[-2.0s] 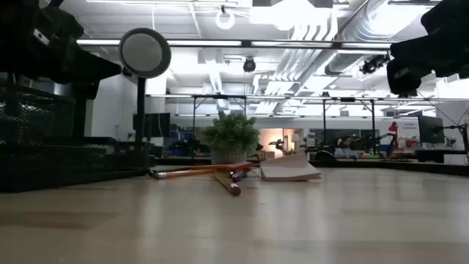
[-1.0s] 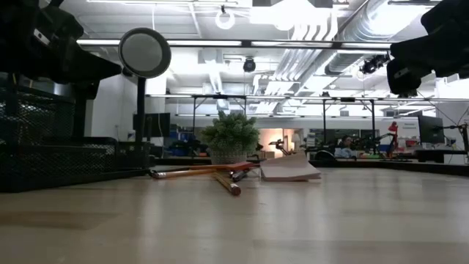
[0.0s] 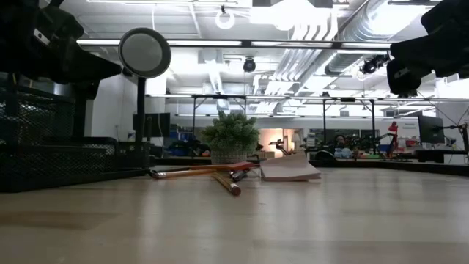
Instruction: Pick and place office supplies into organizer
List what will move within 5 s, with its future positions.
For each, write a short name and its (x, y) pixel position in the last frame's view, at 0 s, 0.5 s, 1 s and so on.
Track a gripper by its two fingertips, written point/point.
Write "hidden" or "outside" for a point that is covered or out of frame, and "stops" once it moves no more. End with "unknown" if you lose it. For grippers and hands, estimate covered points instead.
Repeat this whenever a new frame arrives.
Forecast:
robot's left gripper: (120, 71)/(120, 71) (120, 71)/(120, 71) (120, 70)/(120, 69) (121, 70)/(120, 70) (123, 58)/(123, 58) (127, 63)/(127, 63) (136, 80)/(136, 80) stops
robot's right gripper: (391, 52)/(391, 52) (391, 52)/(391, 52) (391, 50)/(391, 50) (374, 58)/(373, 59) (361, 50)/(356, 58) (342, 86)/(342, 93) (327, 121)/(329, 126) (300, 143)/(301, 146) (285, 174)/(284, 176) (282, 161)/(282, 165) (288, 153)/(286, 162)

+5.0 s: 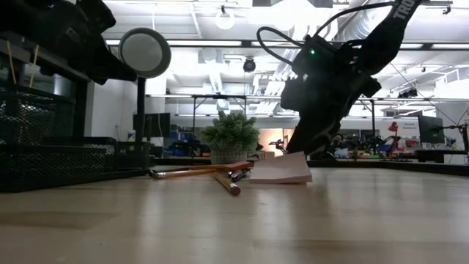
pink sticky note pad: (281, 171) (281, 171) (281, 171) (287, 174) (279, 160) (260, 136) (233, 114) (176, 96) (138, 103) (121, 125) (117, 132)
robot's left gripper: (136, 79)/(136, 79) (136, 78)/(136, 78) (136, 78)/(136, 78) (136, 78)/(136, 78) (135, 78)/(135, 78) (135, 79)/(135, 79) (132, 78)/(132, 78) (136, 77)/(136, 77) (132, 45)/(132, 45) (127, 35)/(127, 35) (127, 36)/(127, 36)
robot's right gripper: (288, 153)/(286, 162) (292, 153)/(291, 165) (292, 164)/(293, 171) (299, 172)/(299, 175) (297, 174)/(297, 174) (287, 148)/(287, 148) (237, 90)/(237, 90) (193, 90)/(193, 90) (155, 99)/(155, 99) (142, 119)/(143, 119) (135, 122)/(135, 122)

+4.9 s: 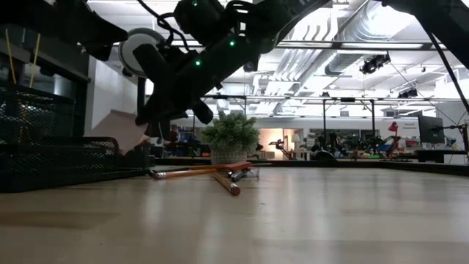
pink sticky note pad: (117, 132) (114, 133) (118, 143) (121, 154) (120, 159) stops
robot's left gripper: (127, 36)/(127, 36) (127, 36)/(127, 36) (127, 36)/(127, 36) (127, 37)/(127, 37) (126, 39)/(126, 39) (122, 42)/(122, 42) stops
robot's right gripper: (136, 122)/(136, 122) (131, 121)/(131, 121) (126, 117)/(126, 117) (121, 114)/(127, 118) (131, 122)/(139, 125) (173, 110)/(178, 110) (233, 131)/(236, 127) (241, 129)/(246, 129) (240, 138)/(245, 140) (242, 145)/(246, 150) (233, 154)/(237, 160)

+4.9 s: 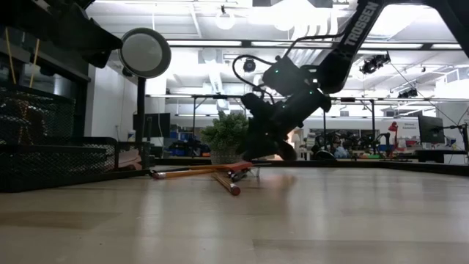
red and black scissors: (218, 167) (218, 167) (218, 167) (218, 167) (220, 167) (222, 167) (220, 166) (197, 164) (187, 166) stops
yellow pencil: (188, 173) (188, 173) (188, 173) (188, 173) (187, 173) (182, 165) (180, 169) (198, 176) (204, 177) stops
yellow pencil: (214, 166) (214, 166) (214, 166) (214, 166) (210, 167) (198, 166) (192, 165) (167, 165) (156, 168) stops
robot's right gripper: (235, 155)/(239, 160) (232, 155)/(241, 164) (231, 155)/(241, 165) (231, 159)/(241, 168) (219, 169)/(228, 178) (218, 185)/(224, 190) (216, 182)/(218, 184) (209, 150)/(209, 150) (201, 141)/(202, 141) (188, 129)/(193, 132) (193, 143)/(197, 143)

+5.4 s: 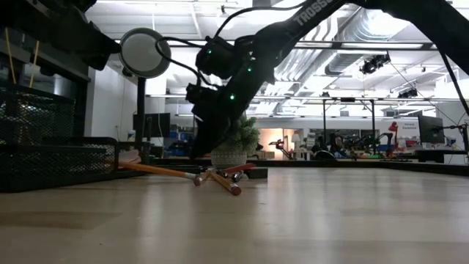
red and black scissors: (186, 167) (186, 167) (186, 167) (193, 159) (199, 151) (205, 135) (206, 89) (207, 42) (207, 4) (207, 1) (207, 0)
robot's left gripper: (120, 49)/(120, 49) (120, 49)/(120, 49) (120, 49)/(120, 49) (120, 49)/(120, 49) (119, 49)/(119, 49) (119, 50)/(119, 50) (121, 47)/(121, 47) (136, 5)/(136, 5) outside outside outside
robot's right gripper: (190, 160)/(195, 159) (187, 167)/(193, 165) (188, 179)/(194, 178) (190, 181)/(193, 180) (197, 171)/(200, 170) (200, 132)/(202, 133) (207, 67)/(209, 70) (196, 21)/(199, 21) outside outside outside

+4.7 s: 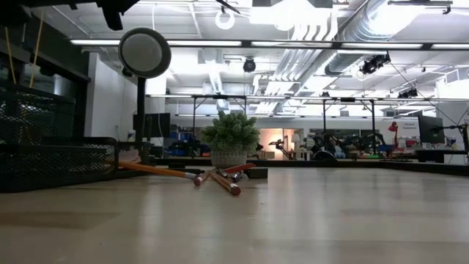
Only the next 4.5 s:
red and black scissors: (207, 0) (207, 0) (207, 0) (206, 0) (204, 3) (196, 14) (188, 26) (135, 26) (81, 23) (51, 37)
robot's left gripper: outside outside outside outside outside outside (171, 0)/outside (130, 0)/outside outside (65, 18)/(64, 17)
robot's right gripper: outside outside outside outside outside outside (263, 18)/(272, 12) (271, 73)/(279, 65) (258, 95)/(266, 88) (254, 94)/(263, 88)

